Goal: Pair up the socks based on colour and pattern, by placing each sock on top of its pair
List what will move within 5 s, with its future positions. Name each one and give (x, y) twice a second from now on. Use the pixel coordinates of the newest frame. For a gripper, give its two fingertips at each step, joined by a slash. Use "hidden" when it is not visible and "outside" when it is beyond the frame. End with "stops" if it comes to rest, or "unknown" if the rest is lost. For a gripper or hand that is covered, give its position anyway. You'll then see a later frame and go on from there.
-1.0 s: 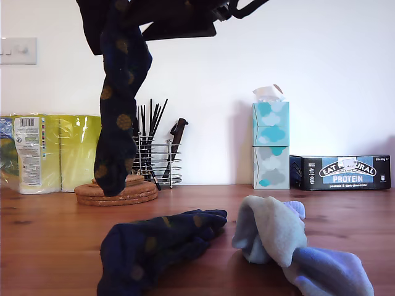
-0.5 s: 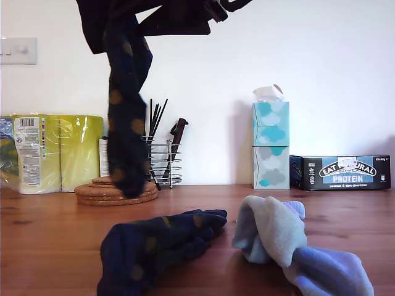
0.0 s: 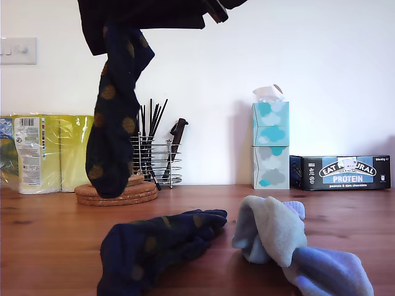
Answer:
navy pineapple-patterned sock: (114, 99) (116, 101) (117, 85) (147, 37) (174, 17) (179, 17) (181, 17) (174, 18) (163, 20) (151, 22) (148, 59)

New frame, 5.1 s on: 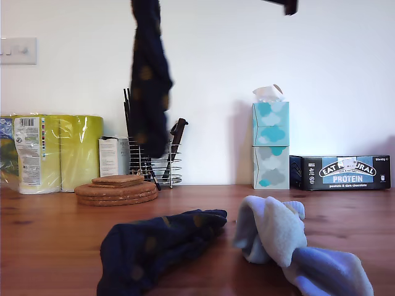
navy pineapple-patterned sock: (149, 68) (167, 74) (150, 77) (149, 102) (164, 96) (137, 124) (123, 157) (149, 197) (183, 238) (190, 247) (190, 247)
navy pineapple-patterned sock: (152, 249) (152, 249) (152, 249) (152, 249) (152, 249) (151, 249) (148, 249) (142, 250) (137, 251) stops
left gripper: outside outside outside outside outside outside (112, 67)/(121, 63) (141, 113)/(148, 110) (176, 172)/(182, 169) (181, 142)/(187, 139) (139, 96)/(145, 93)
right gripper: outside outside (385, 39)/(389, 45) outside outside outside outside outside outside (386, 30)/(391, 38) (355, 33)/(358, 40)

